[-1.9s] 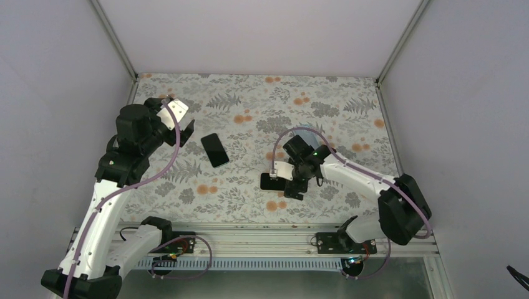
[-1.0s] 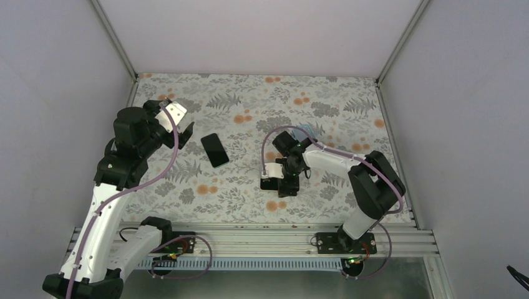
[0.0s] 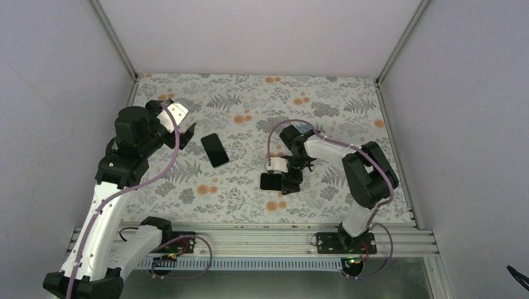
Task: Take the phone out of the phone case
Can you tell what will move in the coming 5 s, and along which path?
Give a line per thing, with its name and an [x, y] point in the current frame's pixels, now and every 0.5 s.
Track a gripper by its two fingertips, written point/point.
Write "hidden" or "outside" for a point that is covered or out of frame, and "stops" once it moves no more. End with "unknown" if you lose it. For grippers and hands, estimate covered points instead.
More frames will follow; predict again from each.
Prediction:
black phone: [279, 182] [279, 182] [278, 181] [277, 176] [262, 149] [249, 140] [242, 139] [242, 138] [239, 141] [241, 153] [242, 161]
beige phone case: [279, 182] [279, 182] [278, 181] [277, 176] [262, 149] [249, 140] [242, 139] [242, 138] [239, 140] [241, 152] [242, 160]
robot's left gripper: [168, 102]/[194, 123] [168, 102]/[194, 123] [174, 107]/[198, 129] [189, 118]/[208, 138] [217, 125]/[227, 138] [226, 132]/[236, 139] [233, 136]/[237, 139] [234, 138]/[234, 138] [229, 136]/[230, 138] [231, 151]/[231, 154] [233, 159]/[234, 161]
robot's right gripper: [284, 194]/[283, 173] [286, 195]/[287, 173] [286, 195]/[288, 175] [283, 188]/[285, 170] [269, 163]/[274, 143] [256, 151]/[261, 131] [248, 149]/[253, 129] [247, 149]/[252, 127] [262, 153]/[268, 125] [271, 174]/[270, 150] [265, 173]/[264, 152]

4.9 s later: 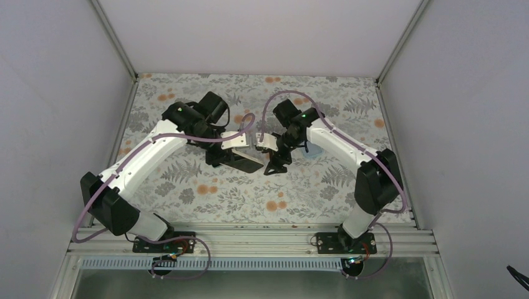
robot's right gripper: [266, 174]/[264, 153] [265, 170]/[263, 150] [265, 169]/[263, 151] [264, 164]/[262, 147] [261, 156]/[262, 137] [264, 145]/[269, 125] [274, 142]/[280, 124] [270, 172]/[272, 151] [264, 166]/[266, 147] stops

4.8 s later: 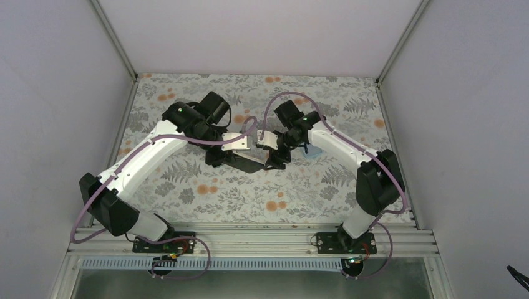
black phone: [243, 162] [243, 164] [242, 163] [241, 160] [241, 157] [240, 155] [244, 158] [238, 160] [230, 165] [229, 161] [243, 137]
beige phone case: [243, 161] [243, 163] [242, 162] [241, 160] [241, 156] [240, 154] [244, 157] [238, 159] [230, 165] [229, 160] [243, 137]
robot's left gripper: [234, 159]/[234, 162] [234, 160]/[233, 163] [234, 160]/[234, 163] [234, 158]/[234, 161] [234, 156]/[234, 158] [234, 154]/[234, 156] [237, 155]/[238, 157] [229, 156]/[229, 158] [221, 159]/[221, 162] [217, 160]/[217, 163] [209, 71]/[223, 92]
robot's right gripper: [264, 169]/[265, 150] [264, 169]/[264, 150] [264, 171]/[264, 153] [263, 165]/[263, 148] [261, 160]/[264, 143] [259, 155]/[263, 139] [251, 156]/[250, 140] [244, 165]/[237, 148] [238, 169]/[232, 156] [234, 172]/[233, 171] [248, 160]/[248, 159]

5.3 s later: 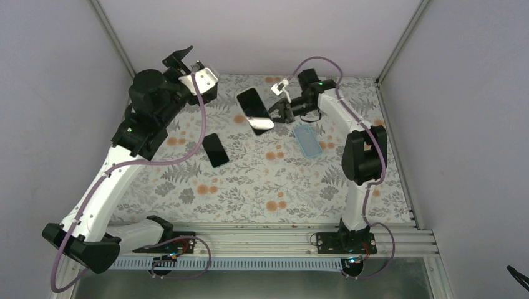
black phone: [255, 111] [258, 93] [259, 87] [259, 87] [259, 87] [259, 84] [258, 82] [251, 84] [240, 94] [202, 131] [190, 157]
beige phone case: [255, 111] [258, 93] [259, 87] [259, 87] [259, 87] [259, 84] [258, 82] [268, 85] [305, 97] [298, 134] [283, 146]
robot's left gripper: [192, 48]/[217, 77] [239, 89]/[252, 113] [263, 86]/[276, 107] [263, 86]/[274, 110] [261, 85]/[272, 109] [258, 80]/[268, 102] [254, 82]/[258, 90] [256, 92]/[256, 92] [243, 100]/[244, 101] [194, 136]/[195, 137] [189, 159]/[189, 161]
robot's right gripper: [261, 119]/[261, 119] [264, 92]/[264, 92] [263, 97]/[264, 97] [263, 96]/[263, 96] [263, 95]/[263, 96] [263, 94]/[263, 94] [262, 93]/[262, 93] [261, 94]/[261, 94] [306, 102]/[307, 102] [305, 148]/[305, 148] [291, 151]/[291, 151]

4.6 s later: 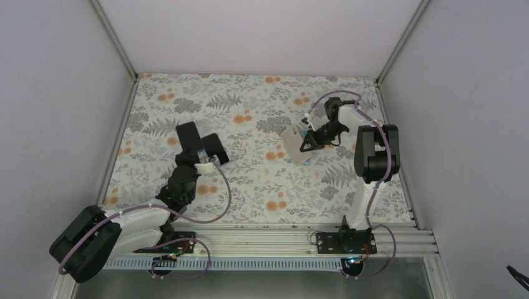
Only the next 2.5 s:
black phone: [191, 141] [190, 163] [193, 164] stops
beige phone case: [295, 145] [279, 147] [271, 156] stops
robot's left gripper: [191, 143]/[192, 144] [190, 162]/[190, 164] [192, 161]/[196, 177] [197, 164]/[201, 187] [167, 106]/[189, 132] [117, 94]/[150, 105]
robot's right gripper: [301, 150]/[302, 150] [285, 154]/[286, 153] [273, 161]/[281, 159] [290, 149]/[308, 135] [331, 100]/[361, 90] [334, 116]/[363, 110]

